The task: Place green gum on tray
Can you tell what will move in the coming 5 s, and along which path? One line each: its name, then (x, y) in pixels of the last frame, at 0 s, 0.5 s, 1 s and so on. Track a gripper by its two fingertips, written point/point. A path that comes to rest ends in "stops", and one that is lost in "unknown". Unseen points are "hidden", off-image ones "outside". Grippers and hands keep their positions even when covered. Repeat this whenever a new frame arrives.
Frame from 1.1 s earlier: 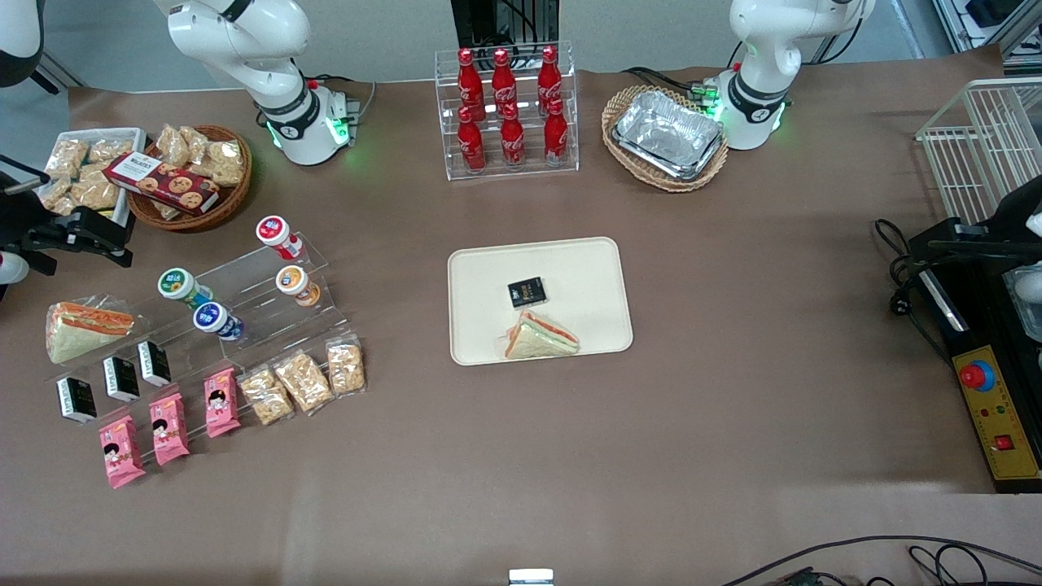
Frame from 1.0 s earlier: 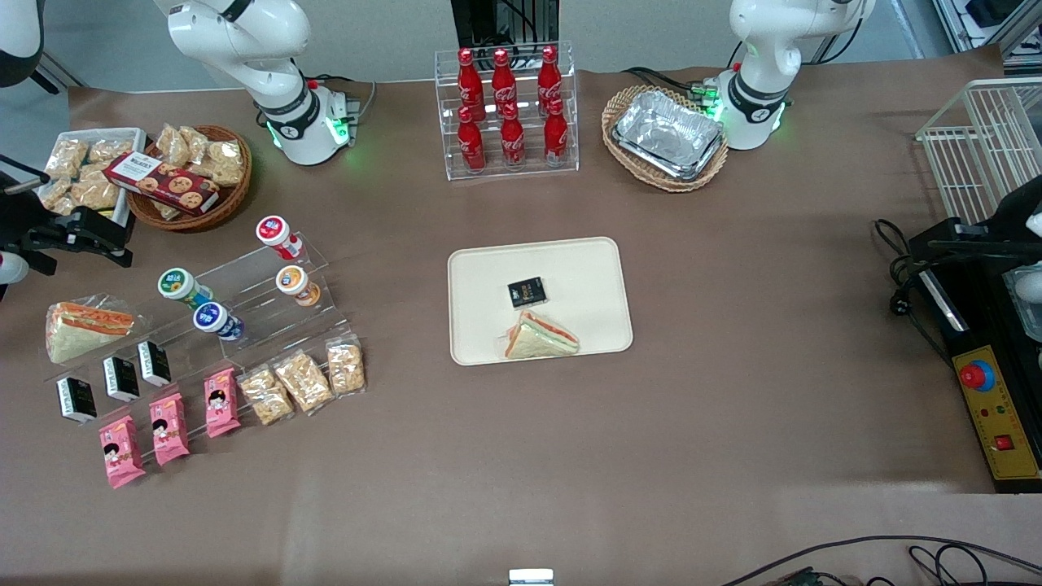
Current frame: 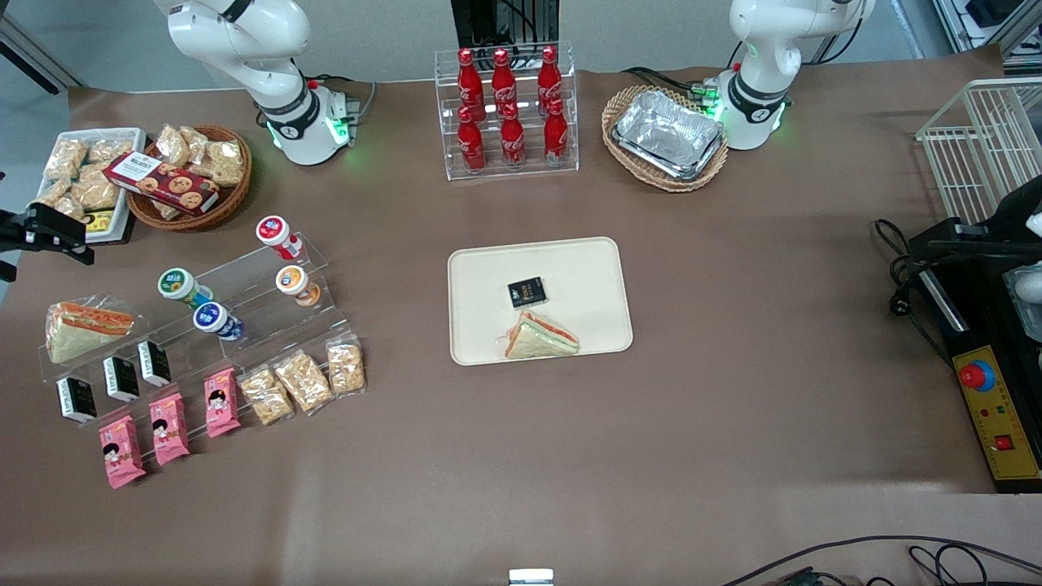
green-lidded gum bottle: (184, 288) (184, 288) (184, 288) (184, 288) (184, 288) (184, 288) (184, 288) (183, 289) (180, 291) (161, 290) (121, 268)
gripper: (22, 274)/(92, 259) (22, 275)/(92, 258) (5, 269)/(76, 249) (35, 241)/(97, 221) (96, 250)/(149, 232) (133, 274)/(183, 258) (135, 288)/(184, 276) (154, 297)/(200, 285) (167, 297)/(195, 290) (160, 297)/(185, 291) (96, 271)/(125, 263)

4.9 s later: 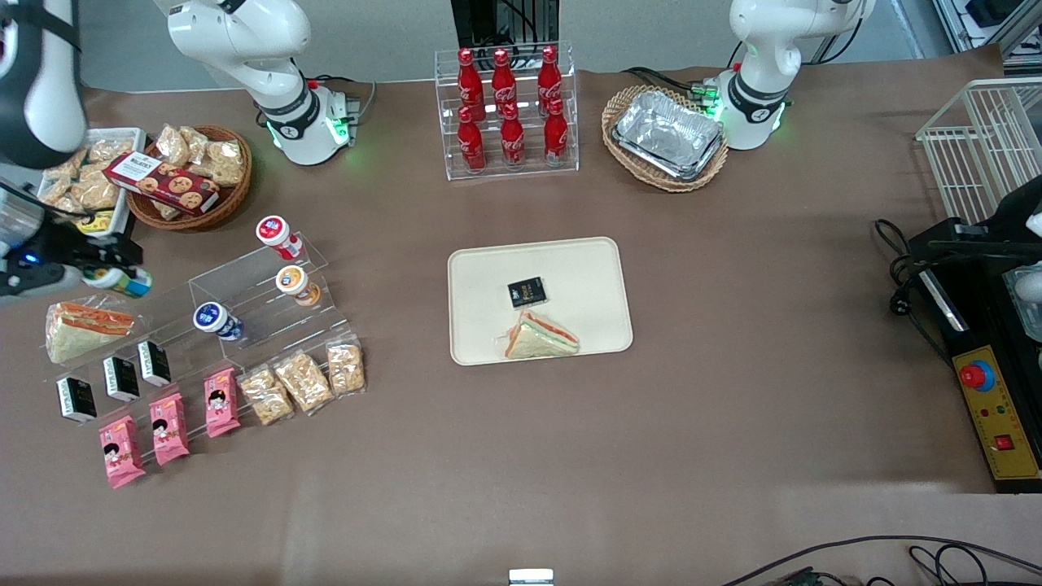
green-lidded gum bottle: (119, 278) (126, 239) (285, 203) (407, 245) (461, 281) (471, 275) stops
gripper: (110, 282)/(138, 274) (105, 241)/(138, 233) (280, 196)/(310, 198) (408, 237)/(432, 244) (452, 276)/(471, 286) (466, 270)/(483, 278) (460, 268)/(485, 280) (454, 266)/(489, 283) (445, 265)/(481, 283) (398, 243)/(445, 256) (253, 250)/(317, 243)

